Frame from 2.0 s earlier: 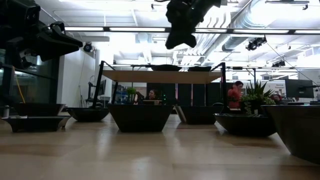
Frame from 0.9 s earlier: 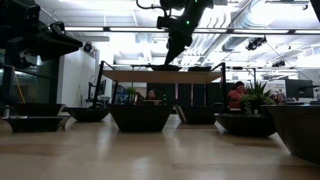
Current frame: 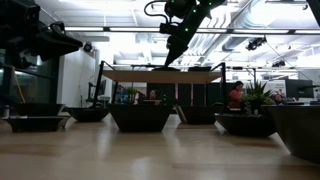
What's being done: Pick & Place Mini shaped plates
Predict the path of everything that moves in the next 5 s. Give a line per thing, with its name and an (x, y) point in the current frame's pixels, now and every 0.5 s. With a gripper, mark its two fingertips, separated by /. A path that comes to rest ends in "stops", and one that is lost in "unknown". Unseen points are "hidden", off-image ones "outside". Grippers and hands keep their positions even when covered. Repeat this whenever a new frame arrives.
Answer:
robot's right gripper: (165, 65)/(165, 65) (178, 54)/(178, 54) (228, 59)/(228, 59) (274, 70)/(274, 70) (319, 75)/(319, 75) outside outside outside outside outside outside

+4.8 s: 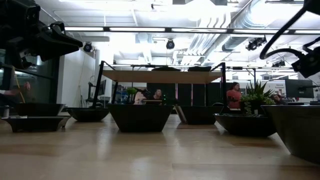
small black rounded plate: hidden hidden (268, 63) (214, 47) (186, 42) (176, 41) (172, 34) (168, 27) (164, 27) (155, 28) (152, 25)
robot's left gripper: (81, 48)/(77, 51) (81, 48)/(77, 51) (81, 48)/(77, 51) (81, 48)/(77, 51) (81, 48)/(77, 51) (81, 48)/(77, 51) (81, 48)/(77, 51) (81, 46)/(77, 49) (82, 44)/(78, 47) (89, 28)/(84, 34) (117, 25)/(108, 27)
robot's right gripper: outside outside (261, 55)/(261, 55) (208, 37)/(208, 37) (180, 33)/(180, 33) (174, 40)/(174, 40) (181, 29)/(181, 29) (184, 23)/(184, 23) (179, 22)/(179, 22) (169, 25)/(169, 25) (166, 23)/(166, 23)

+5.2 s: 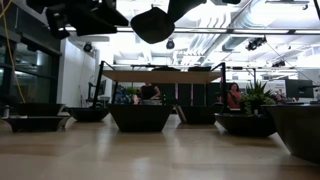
small black rounded plate: (153, 25) (149, 23) (146, 21) (144, 19) (143, 19) (147, 17) (152, 21) (159, 36) (164, 52) (166, 61) (167, 63)
robot's left gripper: (128, 24)/(118, 30) (135, 30)/(123, 40) (134, 24)/(124, 34) (128, 29)/(128, 29) (128, 26)/(128, 26) (136, 34)/(135, 34) (145, 21)/(145, 21) (155, 38)/(155, 38) (159, 54)/(159, 54) (160, 63)/(160, 63) (162, 63)/(161, 63)
robot's right gripper: (171, 23)/(170, 23) (170, 21)/(170, 21) (163, 17)/(163, 17) (163, 15)/(163, 15) (159, 11)/(158, 11) (172, 19)/(168, 16) (210, 34)/(210, 34) (231, 61)/(230, 55) (244, 68)/(245, 61) (243, 69)/(245, 66) (242, 68)/(243, 66)

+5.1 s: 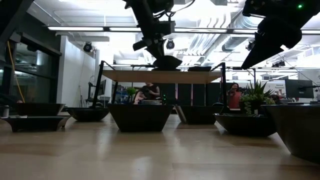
black rectangular dish: (199, 114) (199, 114) (199, 114) (199, 114) (199, 114) (199, 114) (199, 114) (200, 114) (200, 114) (200, 99) (200, 73)
robot's left gripper: (162, 63)/(161, 63) (162, 62)/(160, 63) (162, 60)/(158, 64) (158, 47)/(153, 49) (138, 53)/(129, 53) (134, 36)/(126, 40) (122, 35)/(114, 41) (117, 45)/(109, 51) (117, 45)/(109, 51) (121, 41)/(113, 48) (120, 42)/(113, 48)
robot's right gripper: (242, 68)/(243, 66) (243, 69)/(244, 67) (243, 69)/(244, 67) (248, 72)/(247, 71) (246, 70)/(248, 73) (230, 75)/(237, 81) (220, 99)/(230, 104) (216, 111)/(226, 115) (214, 112)/(220, 114) (216, 110)/(217, 110) (216, 63)/(216, 63)

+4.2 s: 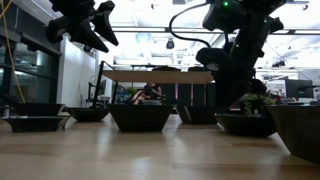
black rectangular dish: (201, 114) (200, 88) (200, 62) (199, 36) (194, 52) (198, 60) (199, 63) (198, 68) stops
robot's left gripper: (118, 44)/(109, 51) (120, 42)/(112, 48) (120, 41)/(113, 48) (122, 40)/(115, 47) (121, 40)/(114, 47) (120, 42)/(113, 48) (120, 42)/(112, 48) (120, 42)/(112, 48) (119, 43)/(112, 47) (119, 43)/(112, 47) (115, 44)/(107, 43)
robot's right gripper: (216, 111)/(218, 112) (215, 96)/(216, 96) (217, 49)/(217, 49) (208, 40)/(208, 40) (203, 50)/(203, 50) (207, 60)/(207, 60) (208, 61)/(209, 61) (206, 60)/(209, 61) (212, 44)/(215, 46) (230, 24)/(232, 27) (235, 38)/(235, 40)

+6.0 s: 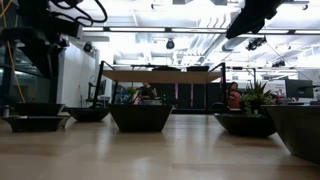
black square dish: (38, 112) (38, 112) (38, 112) (37, 112) (45, 99) (78, 63) (118, 21) (142, 3) (157, 1) (162, 1) (166, 3)
robot's left gripper: (57, 78)/(50, 79) (45, 99)/(39, 101) (44, 108)/(38, 108) (40, 108)/(39, 108) (44, 102)/(44, 102) (84, 54)/(84, 54) (113, 11)/(113, 11) outside outside outside outside
robot's right gripper: (227, 35)/(226, 38) (230, 27)/(229, 30) (231, 28)/(230, 31) (231, 28)/(230, 31) (231, 28)/(230, 31) (229, 28)/(228, 31) (215, 22)/(217, 24) (184, 4)/(189, 7) outside/(176, 5) (169, 2)/(178, 8) (169, 7)/(178, 13)

